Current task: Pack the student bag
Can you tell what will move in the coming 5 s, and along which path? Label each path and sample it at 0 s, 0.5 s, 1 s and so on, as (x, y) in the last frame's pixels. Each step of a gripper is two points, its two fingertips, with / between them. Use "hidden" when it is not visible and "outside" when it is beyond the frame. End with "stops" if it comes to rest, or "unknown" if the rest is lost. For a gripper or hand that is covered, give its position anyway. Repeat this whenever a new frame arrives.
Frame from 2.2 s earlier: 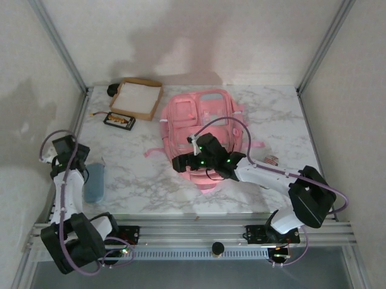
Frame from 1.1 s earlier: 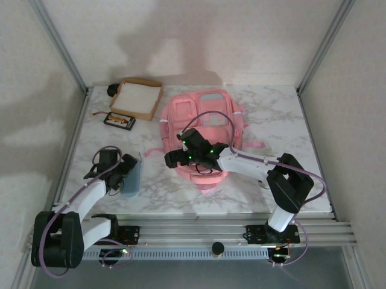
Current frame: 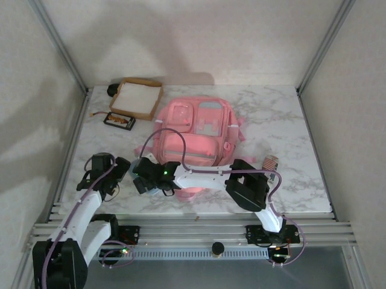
blue pencil case: (145, 178) (146, 178) (146, 178) (145, 177) (145, 173) (153, 161) (170, 142) (180, 140) (212, 136) (227, 140) (230, 140)
robot's left gripper: (114, 183)/(124, 165) (105, 179)/(115, 160) (104, 180)/(114, 161) (109, 179)/(118, 160) (129, 168)/(135, 153) (142, 153)/(142, 152) (169, 127)/(169, 126) (178, 126)/(180, 122) (160, 146)/(175, 138) (164, 170)/(177, 159) (166, 165)/(178, 154)
robot's right gripper: (141, 183)/(160, 173) (133, 188)/(153, 175) (142, 189)/(160, 177) (145, 186)/(156, 177) (141, 184)/(153, 175) (143, 179)/(161, 168) (175, 151)/(186, 153) (183, 152)/(186, 154) (214, 142)/(217, 145) (228, 153)/(230, 155) (230, 152)/(232, 154)

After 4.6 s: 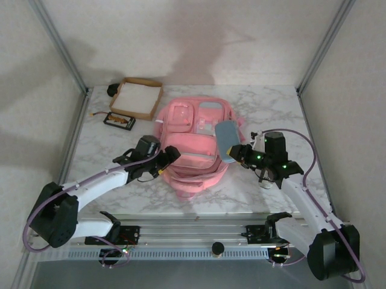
pink backpack: (195, 142) (196, 141) (197, 141) (196, 141) (196, 141) (196, 141) (200, 138) (203, 137) (204, 135) (206, 135) (209, 131)
blue pencil case: (228, 141) (230, 140) (232, 140) (232, 140) (233, 141) (233, 141) (241, 143) (245, 149) (246, 157) (246, 156) (246, 162)
robot's left gripper: (165, 167)/(178, 155) (166, 163)/(179, 151) (165, 162)/(180, 148) (167, 158)/(179, 145) (168, 162)/(181, 149) (167, 163)/(178, 150) (178, 153)/(180, 150) (181, 143)/(181, 143) (190, 125)/(190, 125) (192, 120)/(192, 120) (198, 110)/(198, 110)
robot's right gripper: (228, 153)/(231, 155) (230, 151)/(233, 154) (232, 152)/(234, 154) (232, 152)/(234, 154) (232, 153)/(234, 155) (233, 153)/(235, 154) (236, 153)/(238, 155) (245, 158)/(247, 160) (244, 168)/(246, 170) (244, 167)/(247, 170) (245, 172)/(247, 174)

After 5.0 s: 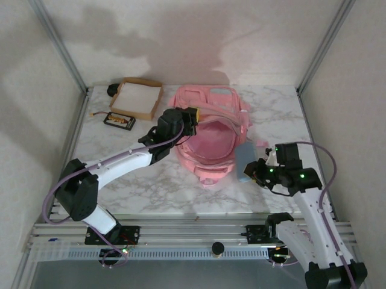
blue pencil case: (246, 162) (227, 145) (208, 128) (204, 125) hidden hidden hidden hidden hidden hidden hidden
robot's left gripper: (198, 110)/(198, 110) (202, 114)/(202, 114) (197, 119)/(197, 119) (197, 118)/(197, 118) (198, 119)/(198, 119) (205, 126)/(205, 126) (223, 143)/(226, 133) (162, 131)/(167, 117) (154, 135)/(161, 122) (151, 137)/(159, 125) (151, 139)/(159, 126)
robot's right gripper: (244, 172)/(247, 174) (221, 150)/(223, 153) (211, 126)/(212, 130) (203, 119)/(210, 132) (199, 122)/(205, 129) (225, 142)/(236, 151) (245, 129)/(257, 138) (186, 151)/(199, 153) (174, 143)/(181, 145) (180, 141)/(187, 143) (187, 141)/(190, 142)

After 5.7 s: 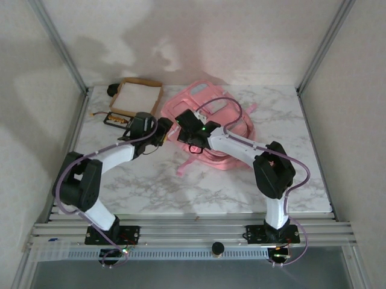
pink backpack: (208, 125) (210, 125) (207, 123) (204, 121) (203, 120) (203, 120) (195, 122) (191, 125) stops
robot's left gripper: (167, 134)/(172, 124) (183, 128)/(185, 126) (179, 122)/(179, 122) (168, 121)/(173, 112) (192, 144)/(195, 136) (197, 147)/(197, 144) (175, 140)/(175, 140) (152, 140)/(156, 129) (178, 153)/(180, 145) (183, 148)/(184, 142) (178, 143)/(178, 143)
robot's right gripper: (188, 137)/(188, 137) (189, 140)/(189, 140) (205, 149)/(205, 149) (205, 150)/(205, 150) (202, 151)/(202, 151) (202, 152)/(202, 152) (219, 148)/(219, 148) (203, 149)/(203, 149) (199, 150)/(199, 150) (199, 151)/(199, 151) (208, 148)/(208, 148)

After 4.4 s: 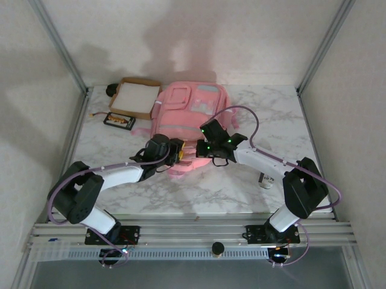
pink backpack: (190, 126) (190, 126) (188, 128) (188, 128) (189, 128) (189, 128) (189, 128) (189, 128) (191, 130) (193, 131) (196, 132)
robot's left gripper: (182, 151)/(184, 144) (182, 144)/(182, 144) (175, 147)/(175, 147) (174, 146)/(174, 146) (174, 149)/(178, 142) (146, 140)/(152, 130) (139, 150)/(146, 141) (145, 152)/(149, 146) (150, 149)/(151, 148) (157, 152)/(157, 152) (169, 155)/(169, 155)
robot's right gripper: (199, 151)/(199, 151) (202, 150)/(202, 150) (219, 133)/(219, 133) (221, 129)/(221, 129) (223, 125)/(228, 125) (209, 138)/(217, 136) (204, 144)/(210, 139) (202, 151)/(205, 148) (200, 152)/(200, 152) (186, 157)/(186, 157) (182, 152)/(182, 152)

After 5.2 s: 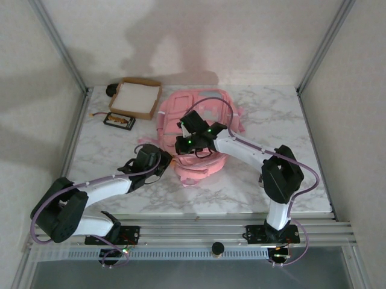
pink backpack: (197, 132) (196, 133) (195, 134) (196, 134) (196, 134) (198, 133) (204, 130) (207, 129) (209, 128) (211, 127) (212, 126)
robot's left gripper: (171, 156)/(171, 156) (160, 151)/(165, 148) (160, 149)/(167, 147) (165, 146)/(172, 144) (169, 146)/(174, 145) (172, 145)/(177, 144) (187, 149)/(192, 148) (190, 148)/(197, 150) (199, 147)/(206, 151) (208, 147)/(212, 148) (207, 145)/(207, 145)
robot's right gripper: (177, 150)/(177, 150) (185, 149)/(196, 149) (201, 146)/(214, 154) (199, 139)/(211, 148) (200, 137)/(211, 145) (202, 136)/(215, 142) (205, 139)/(207, 141) (211, 132)/(211, 133) (211, 131)/(212, 132) (215, 130)/(215, 131) (217, 130)/(217, 130)

